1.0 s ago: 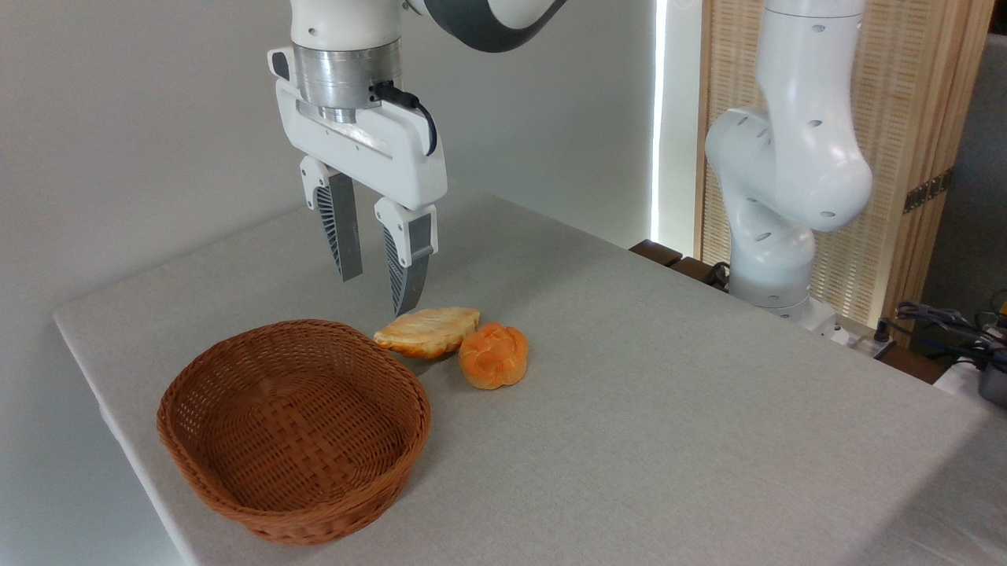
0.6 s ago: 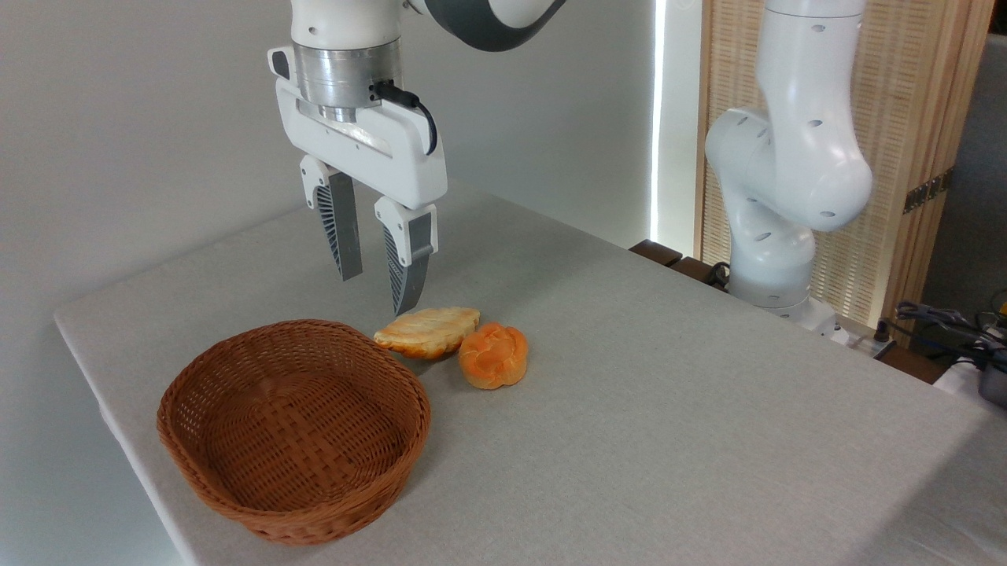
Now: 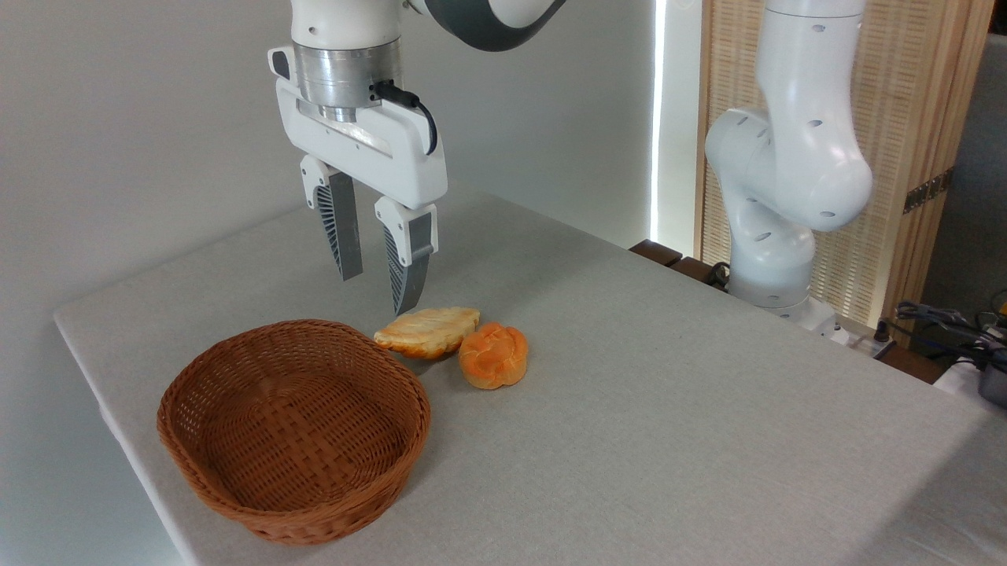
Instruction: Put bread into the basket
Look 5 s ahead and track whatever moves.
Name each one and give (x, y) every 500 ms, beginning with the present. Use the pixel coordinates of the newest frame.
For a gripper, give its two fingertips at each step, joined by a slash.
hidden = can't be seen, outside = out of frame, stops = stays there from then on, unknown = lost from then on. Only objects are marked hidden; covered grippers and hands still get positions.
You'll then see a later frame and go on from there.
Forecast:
white gripper with gray fingers: (351, 278)/(403, 314) (351, 278)/(403, 314) (352, 278)/(404, 314) (395, 293)/(442, 330) (437, 309)/(480, 346) (471, 323)/(510, 360) (475, 333)/(509, 368) (477, 338)/(509, 372) (479, 342)/(509, 374) (484, 347)/(507, 372) (488, 351)/(504, 370)

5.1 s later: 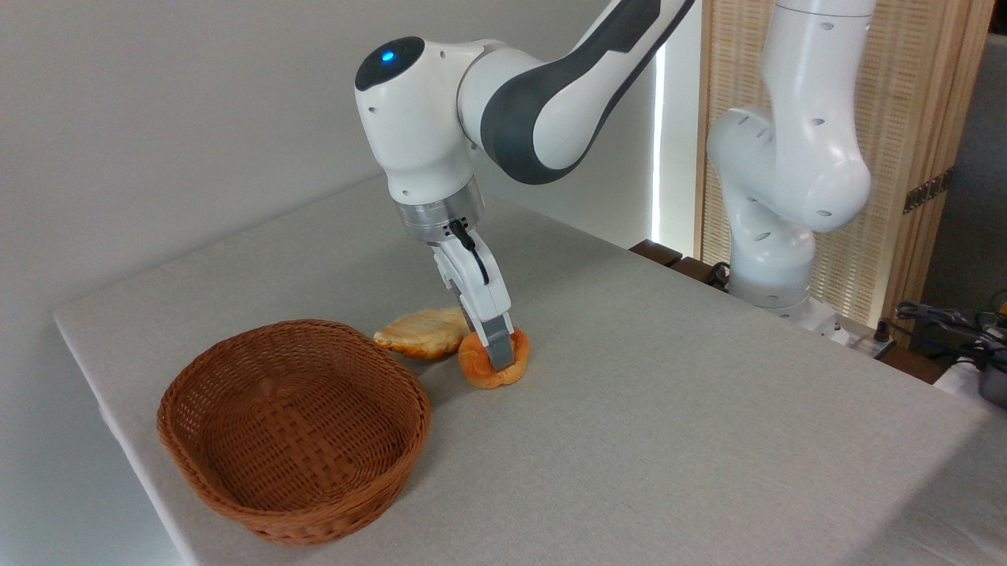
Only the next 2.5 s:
round orange bread roll: (494, 357) (486, 340) (411, 318) (326, 373) (303, 396) (280, 420)
white gripper with gray fingers: (489, 352)/(503, 369) (481, 332)/(496, 349) (406, 308)/(420, 325) (319, 360)/(337, 382) (315, 361)/(340, 395) (310, 362)/(343, 409)

